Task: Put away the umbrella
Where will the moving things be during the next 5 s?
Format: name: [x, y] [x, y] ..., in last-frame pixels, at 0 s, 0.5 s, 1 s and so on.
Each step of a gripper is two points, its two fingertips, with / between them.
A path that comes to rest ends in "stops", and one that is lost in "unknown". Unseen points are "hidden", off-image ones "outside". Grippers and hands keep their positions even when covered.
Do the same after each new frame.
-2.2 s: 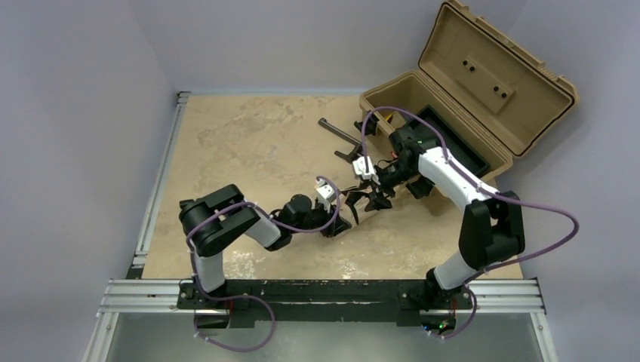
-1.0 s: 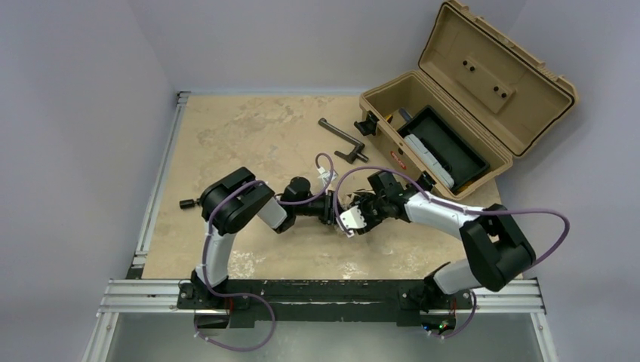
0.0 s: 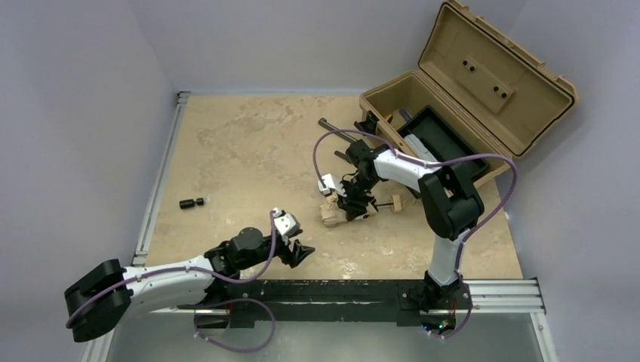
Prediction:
folded beige umbrella: [352, 211] [345, 218] [342, 220] [354, 221] hidden hidden hidden [343, 225] [350, 230] stops
robot's left gripper: [303, 231]/[314, 247] [321, 222]/[329, 242] [327, 223]/[330, 237] [332, 230]/[337, 239] [342, 236]/[348, 243] [344, 236]/[350, 241] [309, 224]/[332, 233] [284, 215]/[305, 235] [316, 221]/[322, 250] [325, 237]/[326, 244] [337, 239]/[341, 246]
robot's right gripper: [350, 222]/[347, 212] [339, 234]/[336, 226] [338, 240]/[335, 233] [343, 224]/[339, 208] [364, 225]/[350, 196] [354, 232]/[350, 225] [338, 230]/[335, 224] [335, 233]/[333, 227] [335, 241]/[333, 236] [337, 245]/[335, 241] [350, 211]/[346, 185]

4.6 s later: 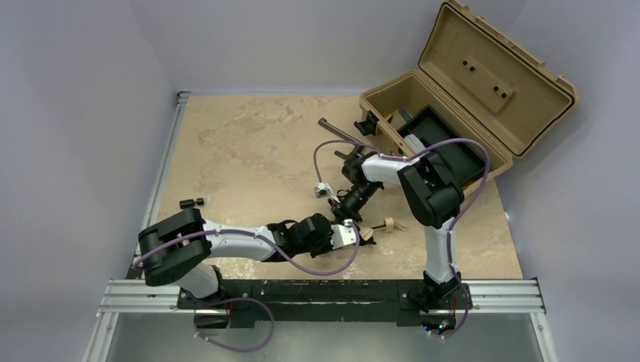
folded beige umbrella: [353, 233] [353, 229] [354, 225] [354, 222] stops
robot's left gripper: [329, 237]/[330, 244] [338, 239]/[343, 246] [347, 236]/[351, 241] [347, 235]/[350, 239] [321, 222]/[331, 226] [301, 223]/[311, 237] [315, 219]/[322, 236] [324, 213]/[328, 230] stops
robot's right gripper: [341, 244]/[338, 236] [353, 205]/[348, 175] [366, 235]/[352, 209] [357, 230]/[354, 225] [347, 226]/[344, 218] [339, 225]/[337, 217] [338, 226]/[335, 220] stops

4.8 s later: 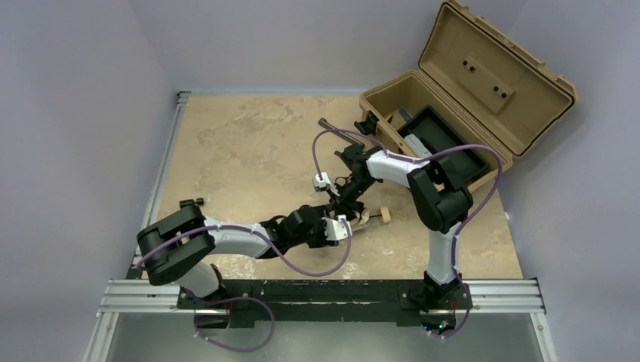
folded beige umbrella: [348, 221] [350, 220] [360, 211] [357, 203] [355, 207] hidden hidden hidden hidden [335, 203] [334, 203]
robot's left gripper: [324, 212]/[328, 231] [327, 214]/[331, 230] [335, 213]/[342, 227] [334, 213]/[342, 224] [335, 213]/[342, 223] [337, 212]/[342, 220] [337, 211]/[341, 217] [326, 207]/[332, 210] [304, 206]/[314, 209] [293, 208]/[302, 213] [304, 227]/[304, 227]
robot's right gripper: [337, 229]/[335, 223] [339, 229]/[337, 222] [350, 220]/[346, 205] [358, 208]/[351, 188] [361, 219]/[347, 191] [358, 218]/[345, 193] [350, 208]/[349, 204] [341, 208]/[339, 202] [332, 211]/[330, 204] [329, 212]/[328, 206] [327, 213]/[326, 208]

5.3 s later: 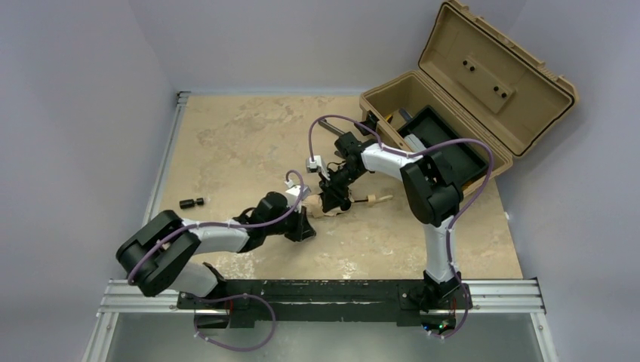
folded beige umbrella: [335, 204] [335, 204] [335, 205] [334, 211] [337, 214] [339, 214] [341, 215] [342, 215] [340, 214] [337, 213] [334, 212]
robot's left gripper: [315, 231]/[315, 232] [318, 215]/[319, 215] [317, 215]/[318, 215] [277, 214]/[291, 217] [274, 226]/[293, 228] [279, 216]/[299, 216] [294, 206]/[311, 206] [298, 210]/[314, 209] [309, 210]/[318, 210] [296, 200]/[311, 200] [255, 179]/[282, 187]
robot's right gripper: [326, 213]/[325, 208] [325, 214]/[325, 209] [326, 212]/[326, 207] [327, 224]/[325, 206] [338, 216]/[337, 188] [362, 200]/[364, 192] [391, 217]/[392, 216] [389, 225]/[389, 224] [368, 223]/[368, 222] [365, 221]/[364, 215] [348, 210]/[346, 175]

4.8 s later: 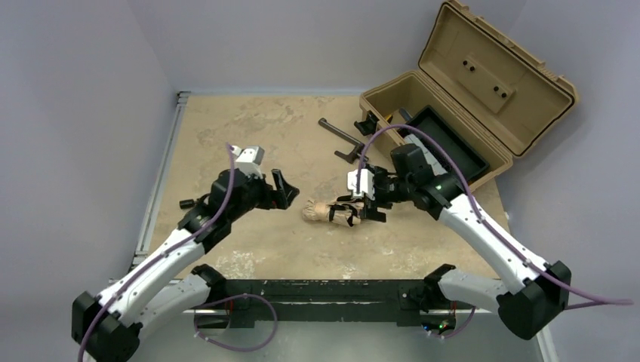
folded beige umbrella: [334, 212] [334, 212] [334, 212] [313, 182] [312, 170] [308, 169] stops
robot's left gripper: [273, 187]/[297, 189] [237, 195]/[265, 207] [229, 198]/[259, 209] [226, 198]/[256, 208] [224, 197]/[254, 207] [224, 197]/[254, 207] [220, 197]/[251, 205] [226, 191]/[257, 204] stops
robot's right gripper: [358, 213]/[358, 183] [332, 208]/[336, 177] [328, 221]/[333, 197] [312, 190]/[315, 183] [299, 165]/[305, 161] [298, 154]/[317, 138] [373, 157]/[394, 125] [394, 173]/[421, 149] [413, 159]/[446, 148] stops

